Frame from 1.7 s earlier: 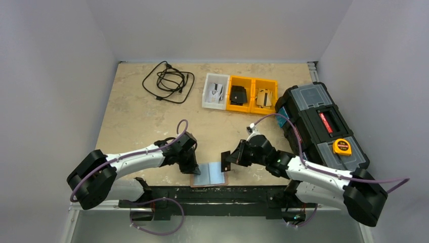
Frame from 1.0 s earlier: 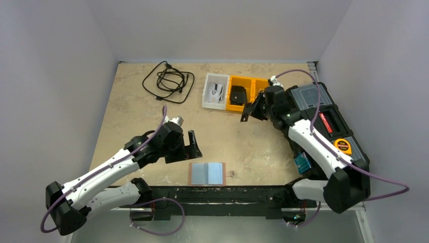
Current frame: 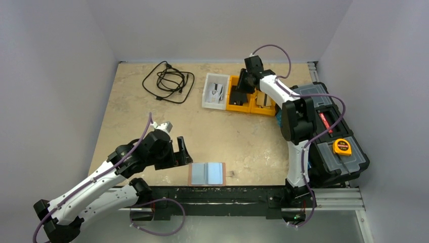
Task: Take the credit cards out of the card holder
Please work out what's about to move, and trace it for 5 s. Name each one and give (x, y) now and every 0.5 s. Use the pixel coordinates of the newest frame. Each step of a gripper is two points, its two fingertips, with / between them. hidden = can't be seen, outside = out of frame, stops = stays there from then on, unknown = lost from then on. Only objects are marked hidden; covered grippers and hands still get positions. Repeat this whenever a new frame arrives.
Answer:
robot's left gripper: (173, 164)/(192, 160) (172, 163)/(192, 160) (167, 161)/(187, 155) (166, 164)/(185, 156) (166, 164)/(185, 156) (168, 167)/(186, 159) (175, 168)/(191, 162) (163, 165)/(179, 156) (171, 165)/(183, 158) (186, 168)/(193, 166) (187, 168)/(193, 166)
robot's right gripper: (237, 90)/(243, 91) (238, 97)/(246, 99) (219, 141)/(227, 140) (198, 172)/(207, 169) (194, 177)/(205, 173) (198, 177)/(205, 175) (201, 175)/(205, 173) (196, 171)/(205, 167) (200, 167)/(202, 166) (199, 167)/(200, 167) (198, 167)/(199, 167)

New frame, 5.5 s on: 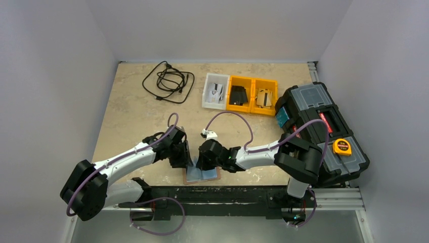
robot's left gripper: (186, 166)/(192, 164) (189, 166)/(193, 165) (190, 166)/(190, 166) (192, 167)/(197, 165) (205, 167)/(214, 165) (209, 167)/(218, 165) (195, 154)/(203, 152) (186, 166)/(189, 165) (188, 166)/(190, 166) (191, 167)/(192, 166) (187, 167)/(188, 167)
robot's right gripper: (198, 167)/(199, 167) (198, 167)/(199, 167) (195, 168)/(203, 166) (207, 165)/(217, 163) (216, 163)/(226, 162) (218, 164)/(227, 163) (205, 166)/(211, 165) (194, 172)/(199, 172) (196, 170)/(201, 170) stops

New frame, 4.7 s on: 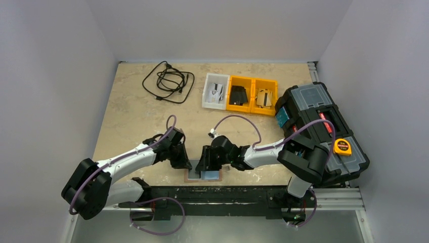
black credit card: (194, 169) (195, 169) (196, 169) (198, 169) (198, 169) (198, 169) (200, 169) (201, 169) (205, 166) (209, 162) (213, 159)
robot's right gripper: (197, 168)/(202, 169) (197, 168)/(202, 169) (198, 168)/(202, 169) (202, 168)/(205, 169) (204, 169)/(205, 169) (204, 169)/(205, 169) (207, 167)/(208, 167) (205, 167)/(209, 167) (206, 167)/(207, 167) (213, 164)/(214, 164) (217, 159)/(217, 159)

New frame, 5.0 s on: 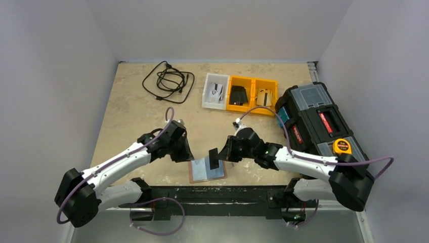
black credit card: (214, 158) (230, 124) (243, 92) (241, 93) stops
robot's left gripper: (190, 159)/(193, 158) (181, 160)/(190, 158) (180, 161)/(189, 158) (178, 162)/(187, 159) (176, 161)/(186, 159) (170, 161)/(180, 158) (170, 160)/(180, 155) (170, 161)/(179, 156) (174, 165)/(183, 161) (185, 170)/(191, 168) (192, 169)/(194, 168)
robot's right gripper: (217, 157)/(218, 157) (237, 112)/(238, 113) (242, 91)/(243, 91) (237, 91)/(244, 92) (238, 96)/(247, 98) (213, 137)/(222, 136) (195, 165)/(205, 162) (195, 170)/(205, 166) (199, 171)/(204, 169) (203, 169)/(204, 169) (203, 169)/(204, 169)

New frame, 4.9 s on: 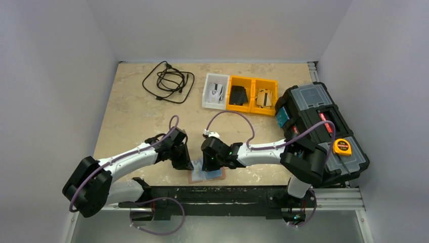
robot's left gripper: (192, 168)/(193, 168) (195, 168)/(196, 168) (196, 167)/(197, 167) (200, 166)/(201, 166) (187, 161)/(189, 161) (188, 164)/(190, 163) (191, 166)/(195, 165) (193, 172)/(197, 171) (196, 172)/(196, 172) (199, 170)/(200, 170) (213, 166)/(220, 165)
robot's right gripper: (203, 169)/(204, 169) (200, 169)/(202, 169) (201, 165)/(207, 165) (204, 164)/(211, 163) (195, 172)/(204, 169) (202, 170)/(204, 170) (203, 170)/(204, 170) (202, 170)/(203, 170) (201, 170)/(204, 169) (201, 156)/(212, 155) (222, 155)/(234, 155)

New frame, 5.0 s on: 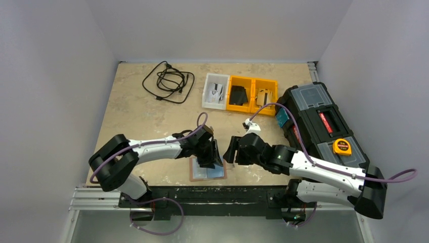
robot's left gripper: (215, 167)/(222, 165) (211, 163)/(220, 161) (196, 161)/(202, 158) (194, 163)/(196, 162) (208, 164)/(211, 163) (207, 164)/(210, 163) (196, 162)/(199, 161) (192, 165)/(195, 164) (193, 167)/(195, 166) stops
robot's right gripper: (224, 156)/(235, 157) (222, 158)/(233, 158) (199, 163)/(208, 162) (193, 166)/(199, 165) (195, 165)/(201, 164) (211, 173)/(213, 173) (206, 167)/(209, 167) (202, 168)/(208, 168) (201, 168)/(206, 168) (201, 168)/(205, 168) (206, 168)/(207, 168)

